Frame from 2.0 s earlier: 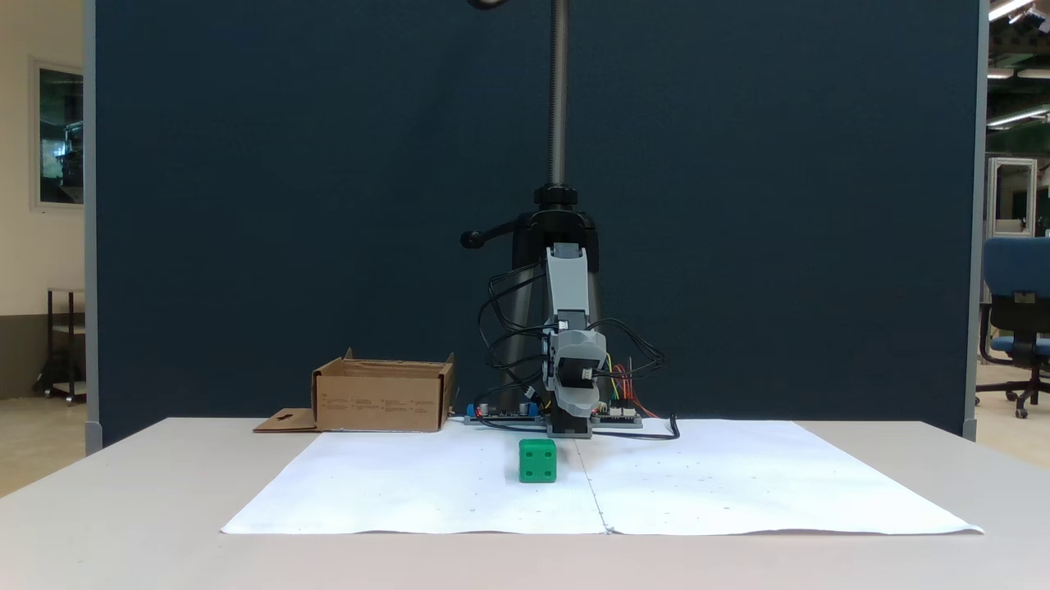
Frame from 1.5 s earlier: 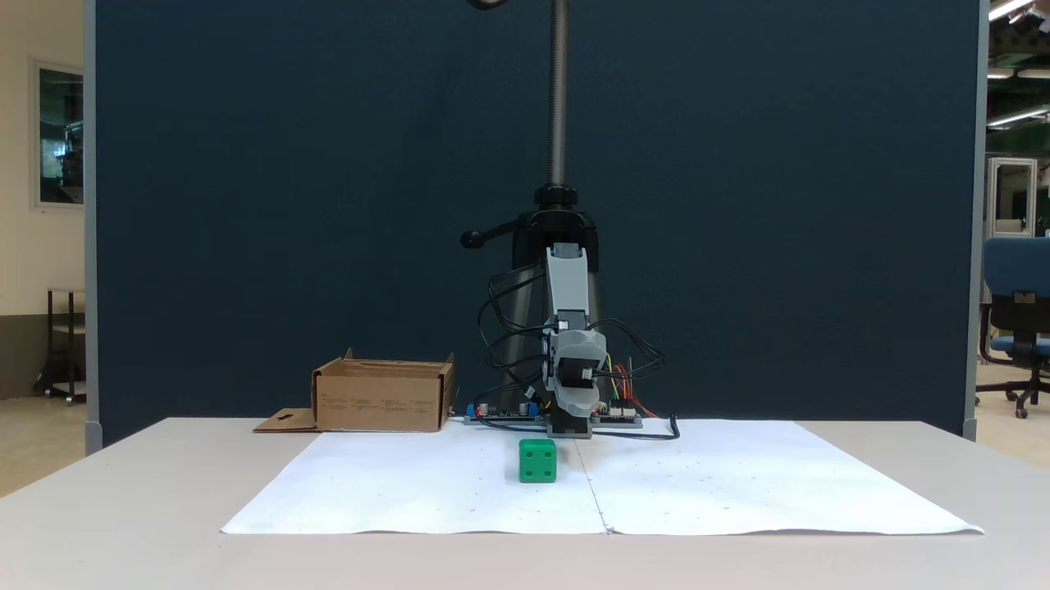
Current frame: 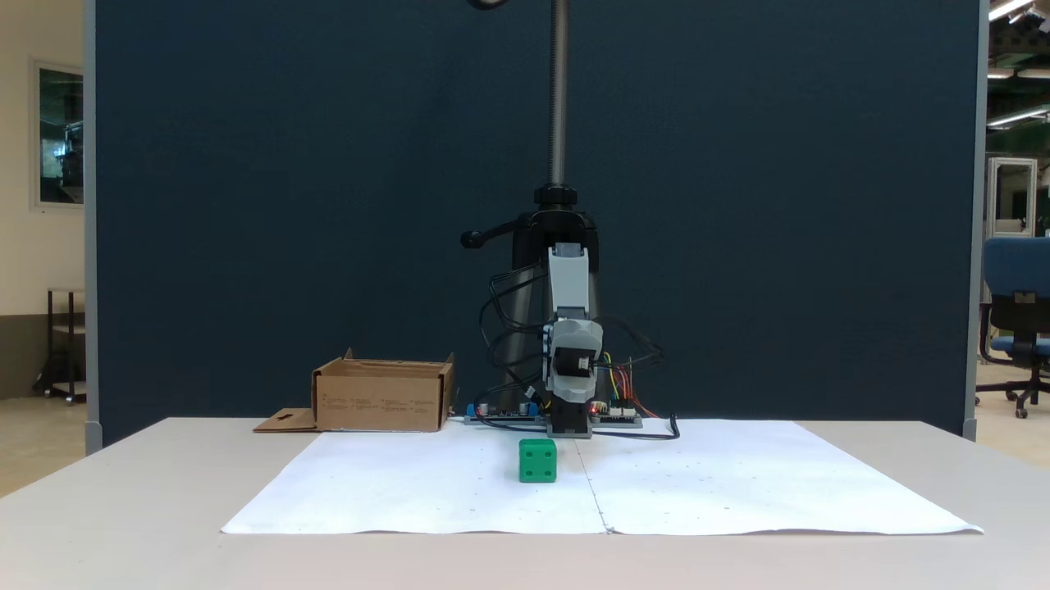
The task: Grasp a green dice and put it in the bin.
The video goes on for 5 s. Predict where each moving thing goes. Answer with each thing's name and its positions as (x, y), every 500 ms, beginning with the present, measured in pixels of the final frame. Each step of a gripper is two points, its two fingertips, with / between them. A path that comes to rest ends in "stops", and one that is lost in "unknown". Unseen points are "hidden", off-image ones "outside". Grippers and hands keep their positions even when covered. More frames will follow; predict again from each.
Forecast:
gripper: (589, 307)/(587, 357) (580, 318)/(577, 364) (573, 343)/(571, 369) (570, 388)/(565, 401) (555, 426)/(552, 429) (547, 452)/(544, 449) (538, 472)/(537, 464) (532, 472)/(534, 465) (533, 483)/(537, 473) (538, 492)/(540, 479) (537, 498)/(540, 485)

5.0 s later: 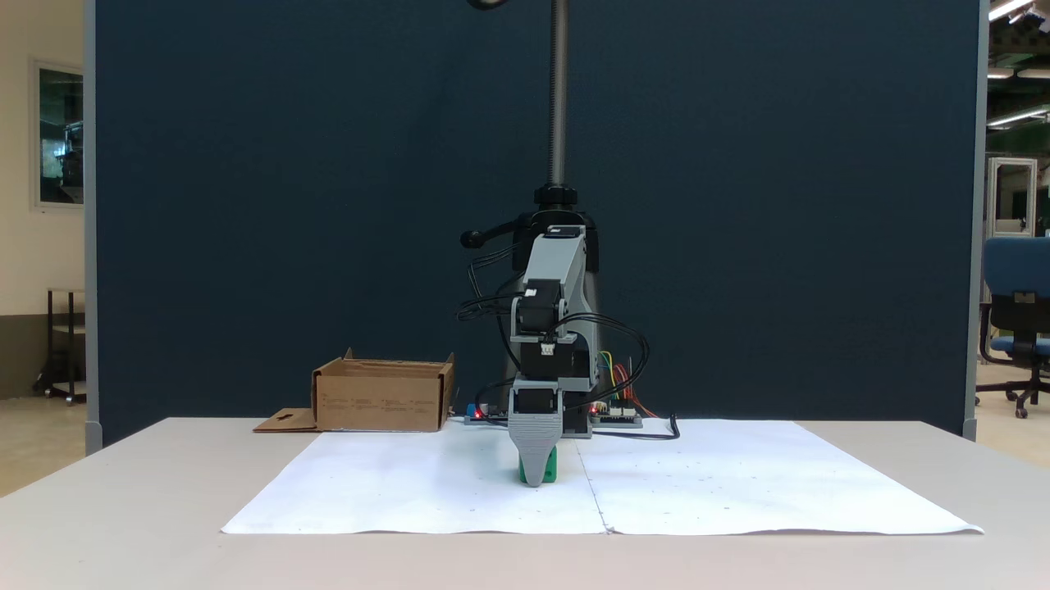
green dice: (538, 461) (538, 461) (538, 461) (537, 462) (519, 449) (426, 366) (375, 327) (380, 333) (384, 362) hidden hidden
gripper: (537, 498)/(540, 485) (539, 500)/(539, 487) (533, 500)/(534, 490) (527, 497)/(528, 492) (506, 479)/(510, 479) (375, 343)/(392, 361) (317, 299)/(333, 318) (351, 314)/(368, 328) (344, 347)/(370, 362) (308, 315)/(338, 344) (317, 206)/(331, 259)

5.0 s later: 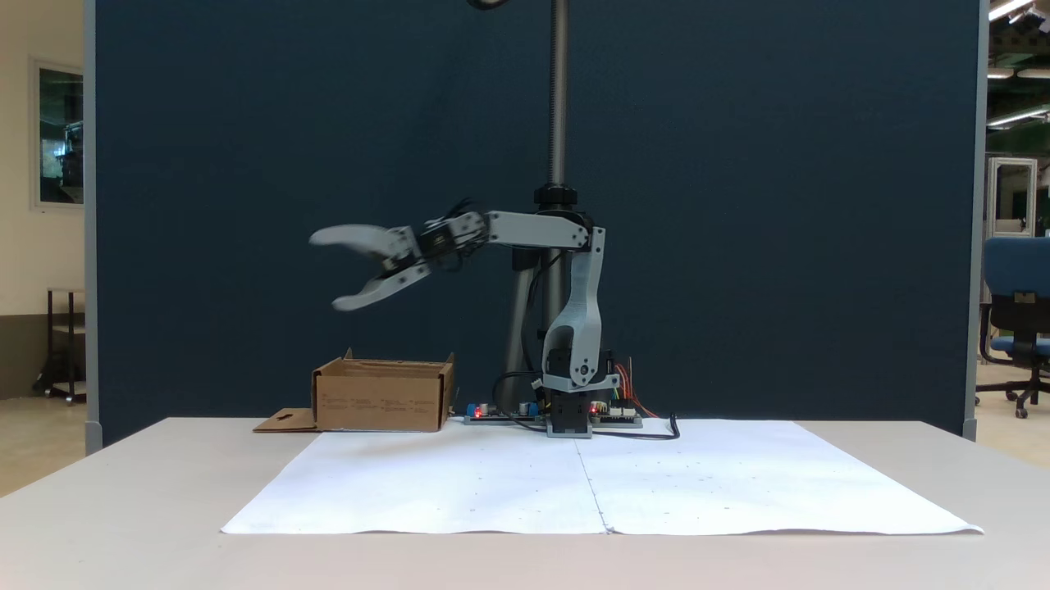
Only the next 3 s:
gripper: (317, 206)/(331, 259) (500, 213)/(506, 272) (563, 285)/(564, 340) (583, 331)/(583, 383) (586, 293)/(588, 347) (584, 275)/(586, 328) (585, 275)/(587, 328)

